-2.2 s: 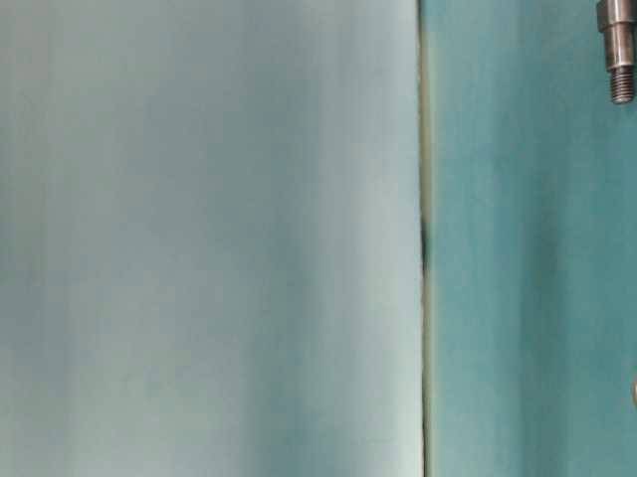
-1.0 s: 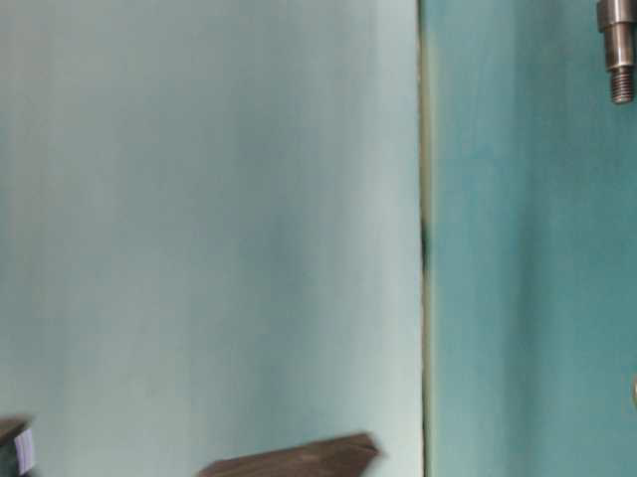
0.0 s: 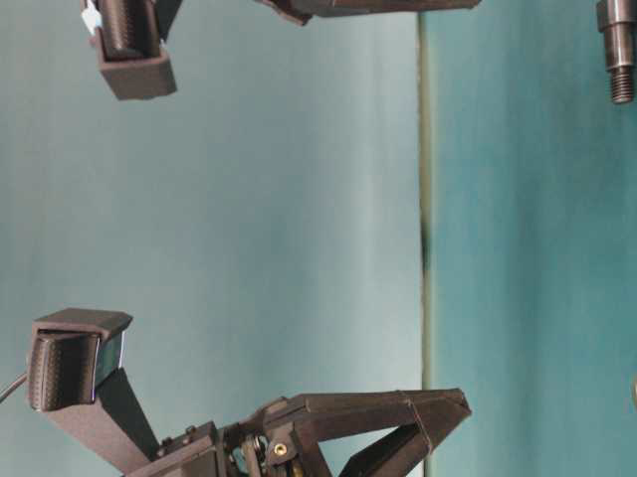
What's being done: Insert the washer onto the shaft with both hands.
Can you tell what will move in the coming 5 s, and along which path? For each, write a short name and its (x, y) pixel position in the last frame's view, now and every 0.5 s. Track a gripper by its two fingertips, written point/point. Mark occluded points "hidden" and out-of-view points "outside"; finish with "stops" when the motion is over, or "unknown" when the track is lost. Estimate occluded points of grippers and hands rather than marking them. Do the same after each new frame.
left gripper: (469, 410)/(462, 395) (545, 411)/(515, 390) (620, 411)/(567, 385) (635, 410)/(613, 387) (635, 408)/(630, 388) (635, 407)/(632, 389) (635, 407)/(632, 389) (635, 407)/(632, 389) (635, 406)/(633, 388) (635, 403)/(634, 387) (635, 401)/(635, 386)
right gripper: (481, 0)/(474, 3) (520, 2)/(491, 18) (559, 4)/(508, 34) (599, 4)/(534, 36) (630, 3)/(563, 34) (635, 4)/(581, 34) (635, 5)/(595, 34) stops

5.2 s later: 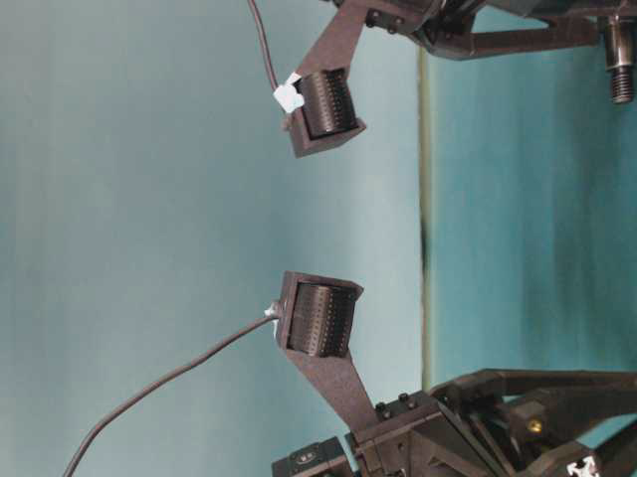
threaded steel shaft: (619, 48) (621, 48) (622, 48) (622, 47) (619, 47) (589, 44) (556, 43) (512, 47) (494, 49) (476, 51) (497, 68)
silver ring washer: hidden hidden hidden hidden hidden hidden (561, 359) (442, 317) (413, 300) (385, 282) (417, 239)
left gripper: (635, 399)/(635, 386) (635, 398)/(635, 386) (635, 397)/(635, 386) (635, 397)/(635, 386) (635, 397)/(635, 386) (618, 381)/(609, 370) (577, 359)/(562, 349) (455, 315)/(444, 310) (423, 294)/(415, 294) (391, 272)/(386, 278) (423, 226)/(418, 233)
right gripper: (635, 7)/(600, 34) (635, 9)/(617, 26) (635, 10)/(627, 22) (635, 9)/(627, 22) (635, 8)/(625, 21) (609, 7)/(595, 19) (580, 8)/(562, 18) (539, 12)/(519, 19) (524, 13)/(504, 19) (510, 14)/(489, 19) (536, 33)/(513, 36)

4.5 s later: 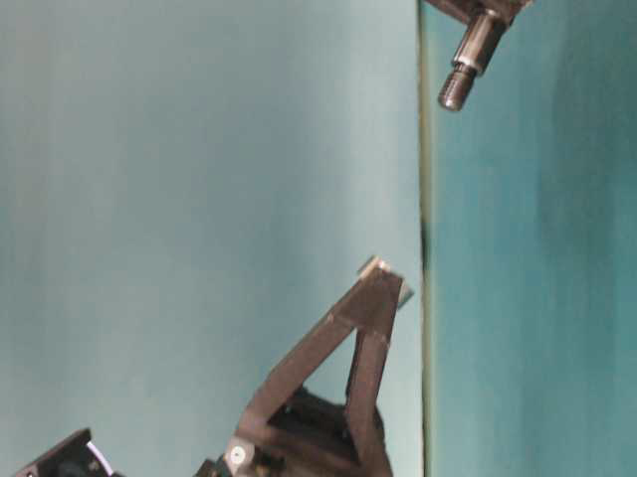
threaded steel shaft: (476, 51) (497, 68) (519, 86) (511, 108) (501, 120) (491, 127) (485, 135) stops
silver ring washer: (385, 282) (417, 239) (449, 197) (454, 178) (461, 174) (466, 172) (473, 159) (486, 140) (499, 128) (503, 124) (503, 123)
left gripper: (391, 272)/(386, 278) (423, 227)/(418, 233) (455, 181)/(450, 189) (458, 161)/(454, 171) (467, 157)/(462, 166) (474, 155)/(468, 164) (481, 141)/(475, 151) (493, 122)/(487, 132) (506, 107)/(500, 118) (511, 98)/(503, 119) (512, 91)/(502, 122)
right gripper: (510, 14)/(489, 19) (536, 33)/(513, 36) (562, 53)/(537, 54) (557, 76)/(530, 75) (548, 88)/(520, 88) (538, 96)/(509, 95) (531, 105)/(502, 104) (531, 109)/(502, 109) (535, 107)/(504, 108) stops

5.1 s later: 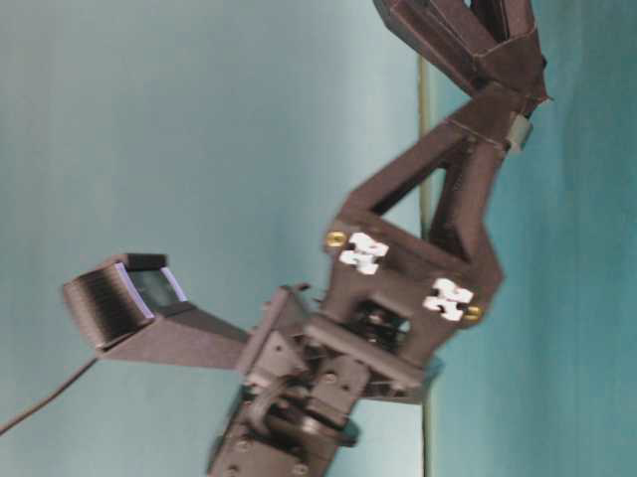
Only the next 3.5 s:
threaded steel shaft: (483, 138) (497, 142) (497, 142) (499, 141) (502, 141) (505, 140) (510, 139) (513, 138)
silver ring washer: (502, 122) (507, 125) (507, 125) (509, 124) (511, 124) (514, 123) (519, 121) (522, 120)
left gripper: (510, 90)/(501, 122) (397, 225)/(391, 236) (327, 396)/(326, 366) (325, 400)/(325, 370) (323, 405)/(323, 374) stops
right gripper: (536, 104)/(504, 103) (540, 105)/(508, 103) (540, 105)/(508, 103) (543, 105)/(510, 103) (545, 104)/(512, 102) (548, 103)/(515, 101) (553, 101)/(520, 99) (556, 99)/(524, 98)

